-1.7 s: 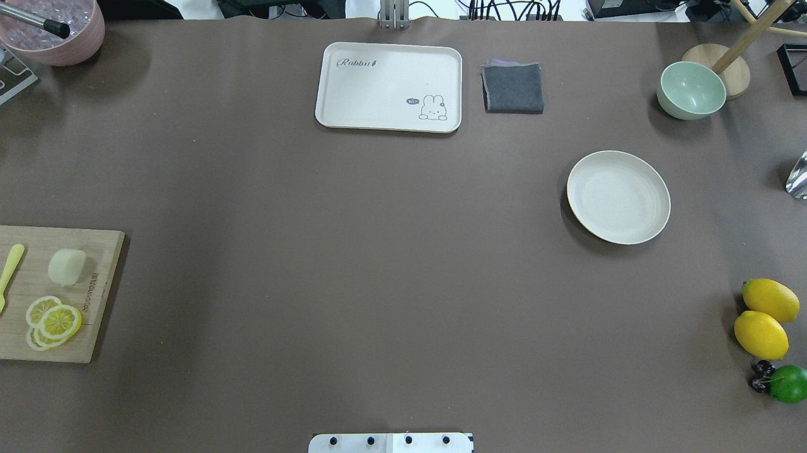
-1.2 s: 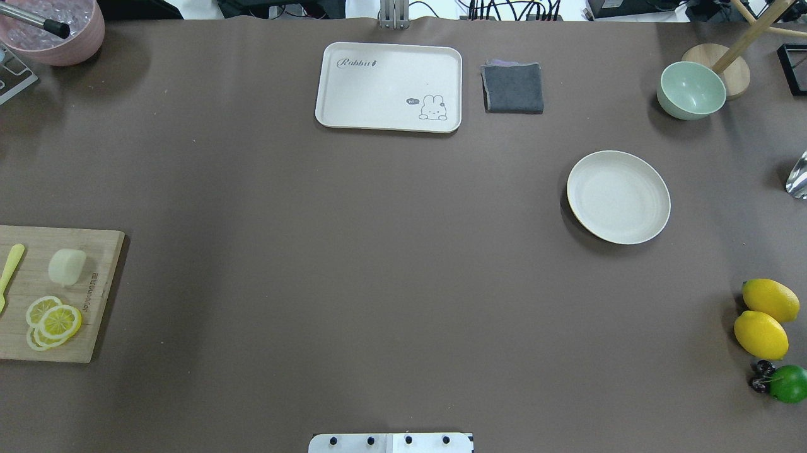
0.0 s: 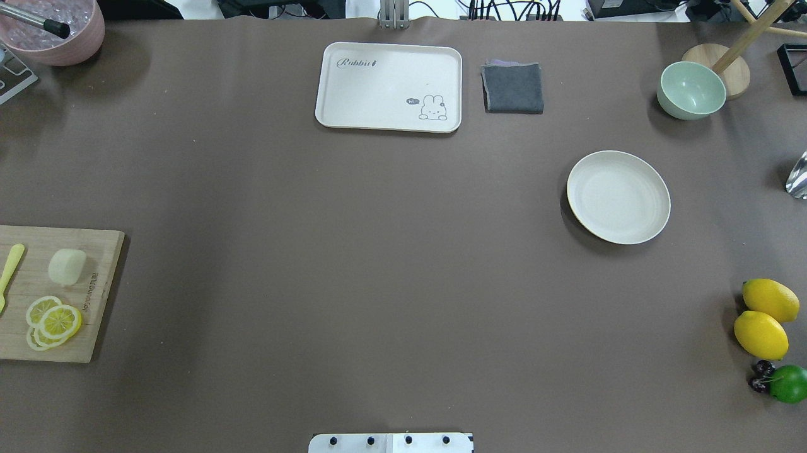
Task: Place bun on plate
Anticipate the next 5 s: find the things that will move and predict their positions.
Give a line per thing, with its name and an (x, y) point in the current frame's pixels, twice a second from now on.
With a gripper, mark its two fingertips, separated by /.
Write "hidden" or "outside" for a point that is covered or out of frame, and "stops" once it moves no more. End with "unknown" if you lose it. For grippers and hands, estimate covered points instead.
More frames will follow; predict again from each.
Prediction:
round white plate: (618, 198) (618, 198) (618, 198) (618, 198) (618, 198) (618, 198) (618, 198) (618, 198) (618, 198) (619, 197) (594, 190)
robot's right gripper: outside outside outside outside outside outside (712, 181)/(750, 182) (666, 190)/(701, 190) (651, 192)/(680, 191) (653, 194)/(663, 194) (643, 188)/(646, 188)

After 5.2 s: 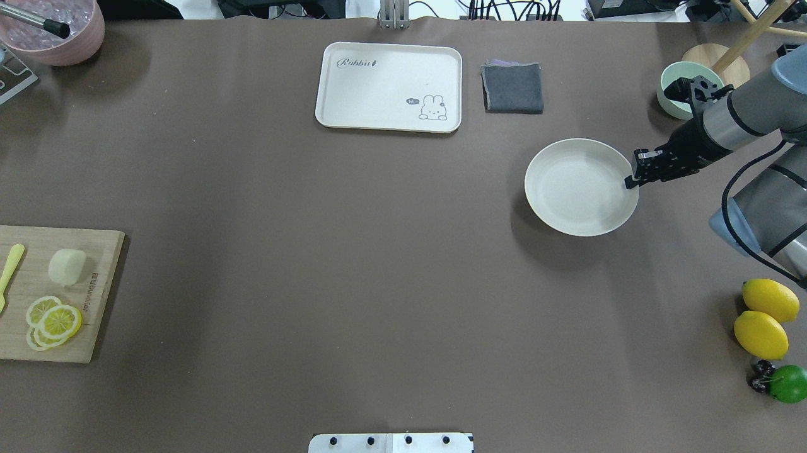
round white plate: (581, 187) (490, 214) (442, 243) (413, 261) stops
white steamed bun: (68, 266) (68, 266) (68, 266) (68, 266) (68, 267) (68, 268) (89, 253) (227, 220) (366, 240) hidden hidden
robot's left gripper: outside outside (29, 217)/(74, 223) (49, 248)/(93, 252) (63, 259)/(91, 261) (67, 264)/(80, 265) (90, 247)/(103, 247) (216, 202)/(230, 200) (358, 236)/(373, 233) (400, 252)/(414, 250) (397, 262)/(414, 260)
robot's right gripper: (625, 187)/(627, 187) (533, 222)/(536, 223) (481, 254)/(483, 255) (460, 267)/(462, 267) (456, 265)/(463, 266) (431, 247)/(467, 257) (450, 212)/(492, 228) (544, 182)/(585, 197) (654, 189)/(696, 194) (706, 201)/(748, 201) (715, 203)/(757, 203)

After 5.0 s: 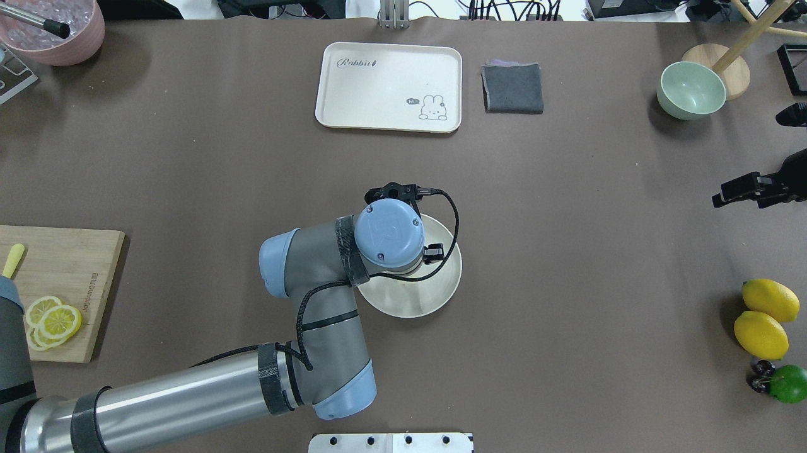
robot's left gripper: (397, 262)/(415, 260) (389, 256)/(431, 252) (309, 214)/(360, 218) (94, 163)/(146, 181) outside outside outside outside stops
robot's right gripper: (715, 203)/(757, 203) (715, 202)/(757, 202) (743, 185)/(786, 186) outside outside outside stops

